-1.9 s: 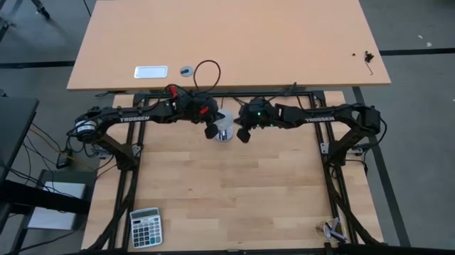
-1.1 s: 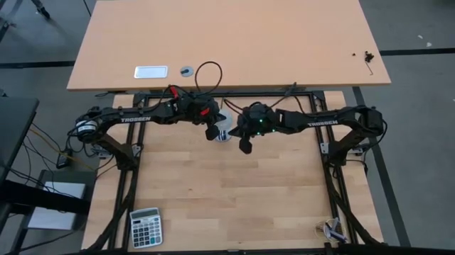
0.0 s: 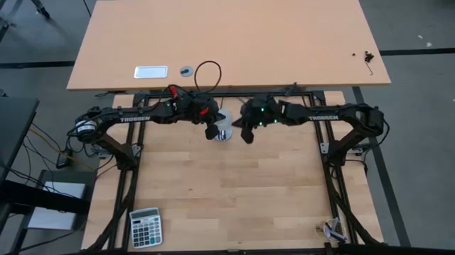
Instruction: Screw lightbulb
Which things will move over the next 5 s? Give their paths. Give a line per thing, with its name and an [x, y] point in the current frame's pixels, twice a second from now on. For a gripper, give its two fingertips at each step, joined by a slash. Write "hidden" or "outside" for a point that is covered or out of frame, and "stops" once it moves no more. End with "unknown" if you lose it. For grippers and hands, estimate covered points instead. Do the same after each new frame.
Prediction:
robot's left gripper: [225, 119]/[225, 119] [225, 118]/[225, 118] [225, 118]/[225, 118] [225, 118]/[225, 118] [225, 118]/[225, 118] [224, 118]/[224, 118] [224, 118]/[224, 118] [224, 115]/[224, 115] [224, 111]/[224, 111] [220, 111]/[220, 111] [219, 112]/[219, 112]
robot's right gripper: [233, 123]/[233, 123] [231, 127]/[231, 127] [233, 123]/[233, 123] [236, 111]/[237, 111] [228, 132]/[228, 131] [232, 122]/[232, 121] [233, 118]/[233, 117] [229, 125]/[229, 124] [228, 125]/[228, 125] [225, 130]/[226, 129] [226, 122]/[227, 122]

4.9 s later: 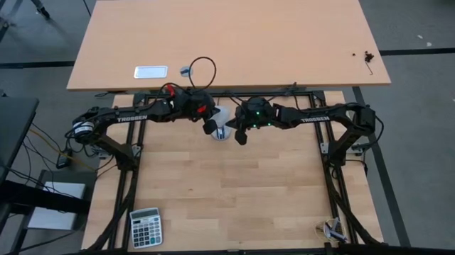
robot's right gripper: [226, 124]/[226, 124] [231, 113]/[231, 113] [228, 125]/[228, 124] [227, 121]/[227, 121] [236, 109]/[236, 108] [227, 127]/[227, 127] [228, 122]/[228, 122] [237, 107]/[237, 107] [226, 124]/[226, 124] [228, 121]/[228, 121] [234, 108]/[235, 108]

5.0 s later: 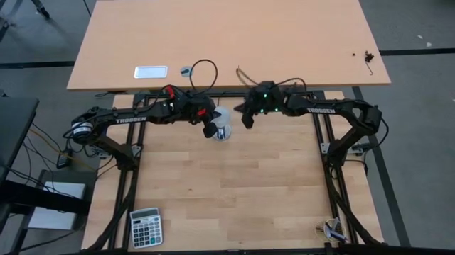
robot's right gripper: [234, 108]/[235, 108] [227, 126]/[228, 125] [231, 120]/[231, 120] [231, 117]/[231, 116] [226, 129]/[226, 129] [229, 119]/[230, 119] [229, 121]/[229, 120] [227, 126]/[227, 126] [231, 116]/[231, 115] [235, 114]/[235, 114] [227, 128]/[227, 128]

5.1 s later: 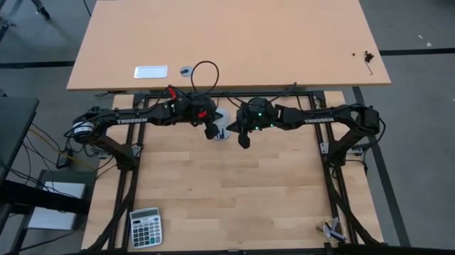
robot's right gripper: [227, 129]/[227, 128] [227, 127]/[227, 126] [230, 116]/[231, 116] [229, 122]/[229, 122] [226, 129]/[226, 129] [227, 125]/[227, 124] [233, 109]/[233, 109] [234, 122]/[234, 121] [220, 129]/[222, 121] [218, 126]/[221, 117] [219, 124]/[221, 116]

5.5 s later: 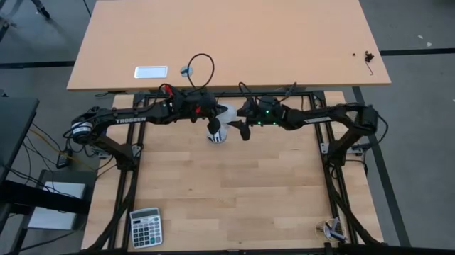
white lightbulb: [225, 115] [230, 121] [234, 126] [233, 131] [231, 135] [233, 133] [234, 127] [235, 119] [235, 114] [235, 109] [232, 106]
robot's left gripper: [227, 111]/[227, 111] [236, 120]/[236, 120] [241, 128]/[241, 128] [239, 132]/[239, 132] [238, 129]/[238, 129] [239, 128]/[239, 128] [241, 128]/[241, 128] stops
robot's right gripper: [226, 120]/[229, 112] [239, 128]/[242, 120] [240, 132]/[243, 125] [241, 129]/[244, 122] [243, 127]/[246, 120] [244, 129]/[244, 129] [249, 140]/[249, 140] [265, 143]/[265, 143] [278, 147]/[278, 147] [287, 142]/[287, 142] [284, 145]/[284, 145]

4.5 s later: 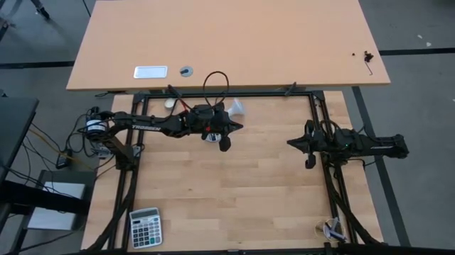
white lightbulb: [235, 109] [232, 106] [229, 104] stops
robot's left gripper: [243, 125]/[243, 125] [243, 125]/[243, 125] [242, 126]/[242, 126] [223, 125]/[223, 125] [201, 127]/[201, 127] [187, 133]/[187, 133] [182, 139]/[182, 139] [178, 138]/[178, 138] [181, 139]/[181, 139] [179, 136]/[179, 136] [176, 130]/[176, 130]

